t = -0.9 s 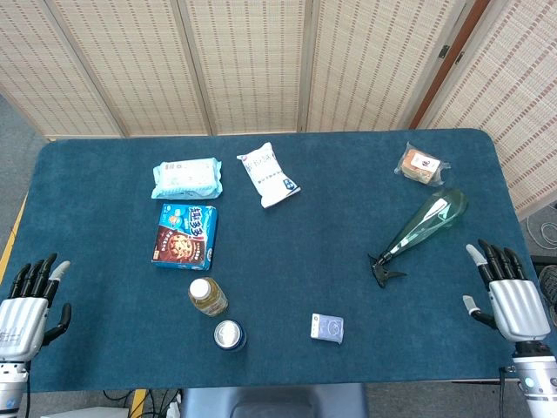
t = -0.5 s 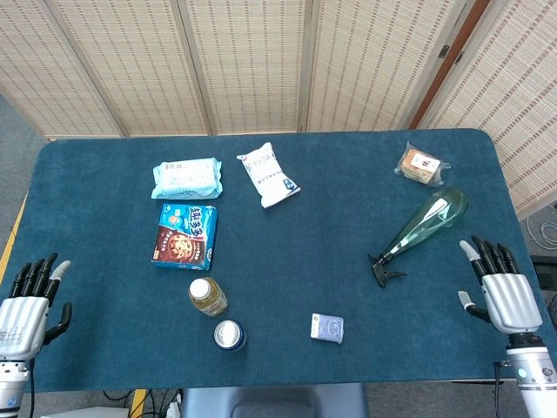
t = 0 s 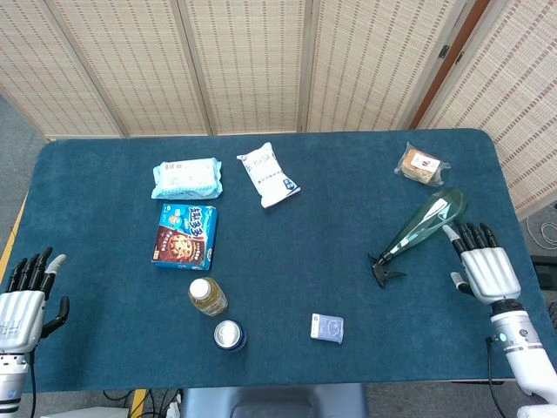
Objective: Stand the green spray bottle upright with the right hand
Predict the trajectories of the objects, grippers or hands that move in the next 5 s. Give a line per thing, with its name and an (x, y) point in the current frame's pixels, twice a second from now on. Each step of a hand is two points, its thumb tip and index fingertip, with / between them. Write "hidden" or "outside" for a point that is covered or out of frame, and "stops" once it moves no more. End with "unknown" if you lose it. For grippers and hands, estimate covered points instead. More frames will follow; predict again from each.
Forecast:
left hand: (65, 298)/(63, 256) (57, 291)/(52, 249) (52, 291)/(45, 252) (53, 295)/(44, 255) (55, 297)/(46, 257) (55, 298)/(47, 259) (58, 298)/(50, 258) (62, 296)/(55, 257) (68, 294)/(62, 255) (86, 284)/(85, 246) (91, 284)/(90, 246)
right hand: (453, 274)/(445, 227) (428, 246)/(408, 206) (404, 244)/(387, 211) (393, 251)/(378, 222) (391, 252)/(379, 226) (389, 251)/(381, 232) (388, 246)/(379, 231) (388, 242)/(376, 222) (391, 231)/(381, 206) (412, 224)/(412, 194) (427, 218)/(424, 190)

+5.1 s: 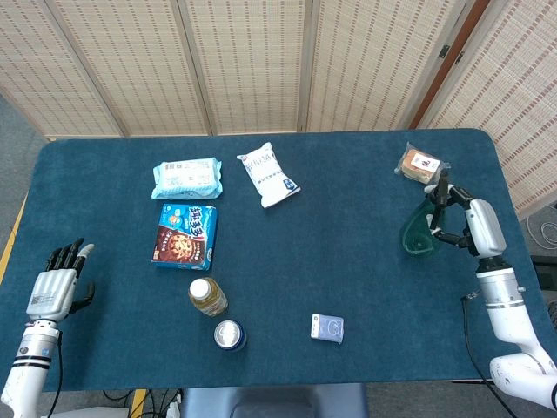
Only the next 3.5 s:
green spray bottle: (426, 222) (421, 226) (412, 236) stops
right hand: (430, 217)/(426, 189) (432, 222)/(429, 194) (423, 232)/(418, 206) (420, 236)/(414, 209) (419, 239)/(416, 213) (422, 243)/(422, 207) (426, 247)/(436, 198) (437, 266)/(444, 215)

